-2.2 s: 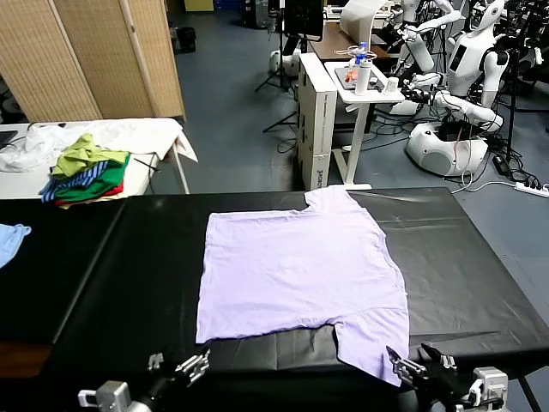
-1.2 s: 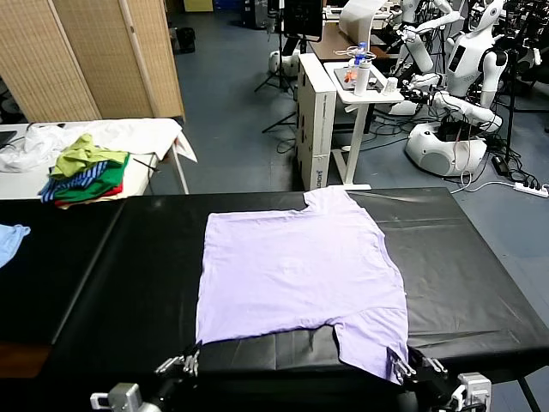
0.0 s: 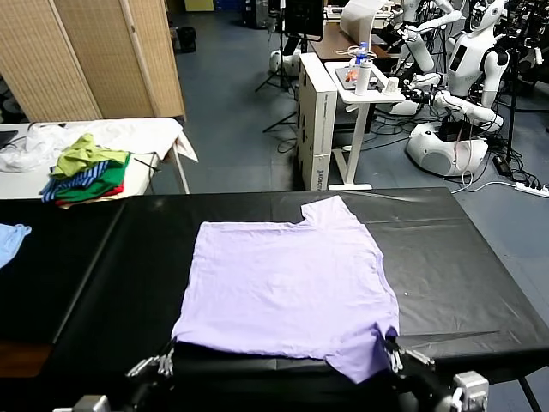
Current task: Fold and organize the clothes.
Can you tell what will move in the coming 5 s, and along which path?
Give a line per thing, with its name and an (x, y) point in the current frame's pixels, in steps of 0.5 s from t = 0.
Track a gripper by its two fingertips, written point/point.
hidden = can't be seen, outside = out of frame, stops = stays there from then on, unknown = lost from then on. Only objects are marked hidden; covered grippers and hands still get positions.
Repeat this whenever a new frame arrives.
lavender T-shirt: (293, 289) (291, 274) (289, 263) (289, 260) (290, 261) (290, 262) (282, 271) (273, 281) (265, 290) (262, 293) (259, 297)
robot's left gripper: (178, 328)/(182, 328) (182, 285)/(185, 285) (182, 275)/(185, 275) (191, 274)/(194, 274) (172, 286)/(205, 286) (173, 298)/(206, 297) (182, 299)/(196, 298) (171, 314)/(174, 314) (148, 339)/(152, 339) (140, 348)/(147, 347) (109, 341)/(151, 337)
robot's right gripper: (377, 309)/(374, 310) (373, 271)/(371, 271) (369, 263)/(367, 263) (370, 266)/(363, 267) (394, 279)/(362, 287) (400, 298)/(372, 304) (386, 301)/(383, 302) (377, 314)/(374, 315) (372, 328)/(369, 329) (376, 336)/(359, 343) (382, 299)/(347, 310)

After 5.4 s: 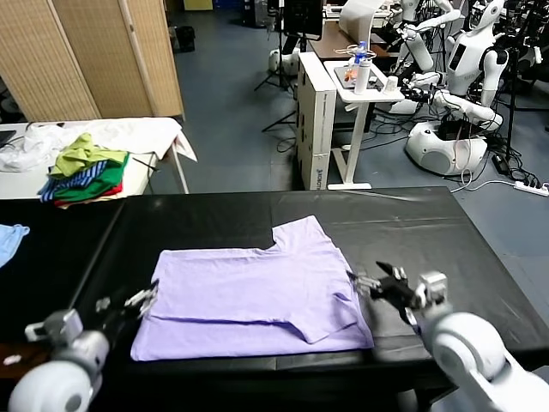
lavender T-shirt: (256, 300) (256, 300) (256, 300) (256, 300) (256, 300) (256, 299) (256, 294) (258, 298) (257, 307) (256, 311) (256, 312)
robot's left gripper: (131, 280)/(165, 273) (147, 248)/(177, 244) (146, 252)/(174, 247) (151, 253)/(176, 249) (162, 254)/(171, 252) (166, 251)/(170, 250) (158, 247)/(163, 247) (159, 260)/(164, 260) (154, 272)/(159, 272) (149, 285)/(155, 285) (148, 297)/(153, 297)
robot's right gripper: (371, 245)/(341, 253) (351, 225)/(323, 231) (341, 223)/(314, 228) (339, 226)/(313, 232) (328, 229)/(313, 232) (320, 225)/(318, 225) (326, 218)/(324, 219) (339, 234)/(336, 235) (349, 260)/(347, 262) (351, 284)/(349, 286) (348, 295)/(346, 296)

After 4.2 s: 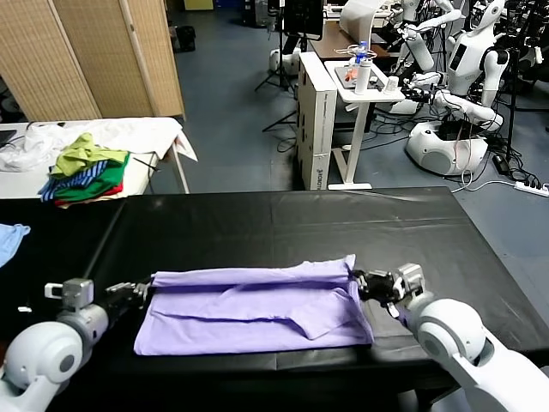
robot's left gripper: (153, 278)/(159, 278) (146, 290)/(151, 291) (146, 293)/(156, 293) (141, 290)/(174, 291) (153, 292)/(176, 292) (161, 289)/(168, 289) (160, 289)/(163, 289) (159, 296)/(162, 297) (153, 304)/(156, 304) (154, 313)/(157, 313) (133, 314)/(165, 316)
robot's right gripper: (351, 273)/(349, 274) (349, 290)/(346, 292) (347, 296)/(345, 297) (346, 297)/(344, 298) (346, 297)/(344, 298) (346, 297)/(343, 299) (346, 296)/(344, 298) (349, 296)/(346, 298) (351, 299)/(348, 300) (351, 304)/(348, 305) (370, 290)/(340, 305)

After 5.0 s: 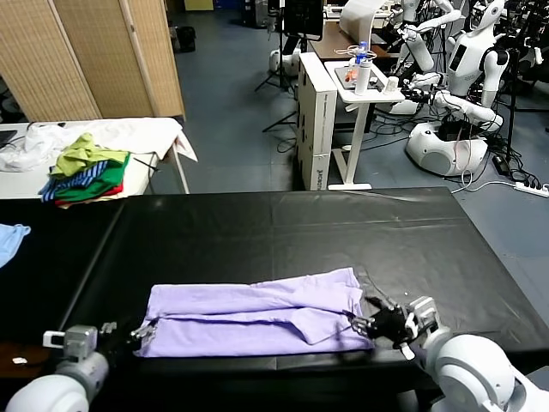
lavender T-shirt: (256, 318) (256, 318) (256, 318) (256, 317) (256, 316) (256, 316) (256, 316) (256, 316) (252, 315) (220, 311) (198, 308)
robot's left gripper: (133, 314)/(165, 316) (141, 285)/(174, 283) (143, 285)/(175, 281) (159, 287)/(163, 287) (159, 286)/(162, 285) (141, 285)/(167, 283) (136, 301)/(170, 294) (141, 314)/(173, 305) (158, 313)/(166, 310) (131, 296)/(137, 296) (99, 285)/(105, 285)
robot's right gripper: (370, 290)/(340, 305) (371, 258)/(341, 265) (363, 263)/(334, 267) (352, 266)/(340, 268) (350, 268)/(347, 268) (369, 259)/(339, 264) (379, 257)/(348, 262) (381, 256)/(350, 262) (380, 255)/(349, 261) (381, 256)/(350, 261) (379, 261)/(347, 266)

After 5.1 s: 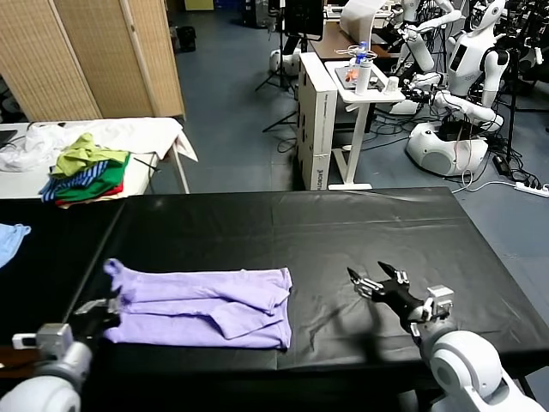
lavender T-shirt: (197, 307) (220, 306) (230, 307) (233, 308) (234, 309) (234, 309) (234, 309) (234, 309) (239, 308) stops
robot's left gripper: (114, 284)/(120, 284) (200, 280)/(205, 280) (241, 285)/(246, 285) (256, 284)/(261, 284) (262, 288)/(266, 287) (255, 287)/(288, 285) (203, 270)/(237, 270) (196, 277)/(230, 277) (191, 280)/(225, 280) (185, 281)/(219, 281) (184, 285)/(215, 281)
robot's right gripper: (379, 260)/(348, 265) (382, 273)/(350, 279) (379, 278)/(347, 284) (374, 281)/(343, 288) (374, 280)/(342, 287) (353, 277)/(322, 287) (315, 273)/(286, 283) (293, 268)/(264, 278) (280, 276)/(278, 276) (293, 271)/(284, 274) (330, 264)/(300, 274)

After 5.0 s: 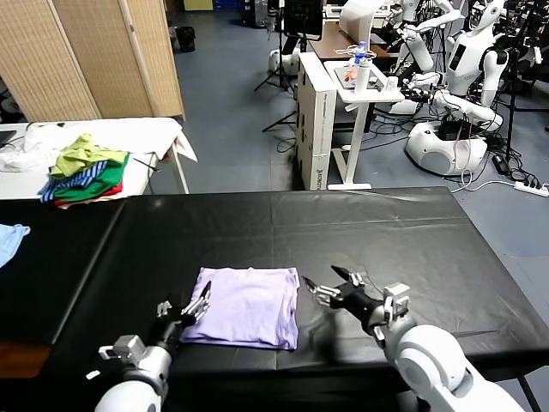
lavender T-shirt: (243, 308) (243, 308) (244, 308) (226, 304) (156, 299) (165, 296) (182, 299) (204, 308) (208, 309) (218, 308) (237, 305)
robot's left gripper: (184, 285)/(215, 281) (182, 293)/(210, 286) (195, 294)/(206, 290) (189, 289)/(193, 288) (128, 277)/(132, 277) (72, 264)/(77, 264) (204, 267)/(208, 266) (226, 284)/(258, 282) (209, 279)/(243, 277) (202, 278)/(236, 276) (188, 275)/(222, 271)
robot's right gripper: (330, 264)/(300, 274) (337, 266)/(306, 276) (336, 266)/(305, 277) (338, 265)/(307, 275) (341, 267)/(311, 276) (339, 271)/(309, 280) (342, 273)/(311, 283) (323, 282)/(294, 290) (283, 297)/(256, 305) (264, 303)/(261, 304) (294, 297)/(291, 297)

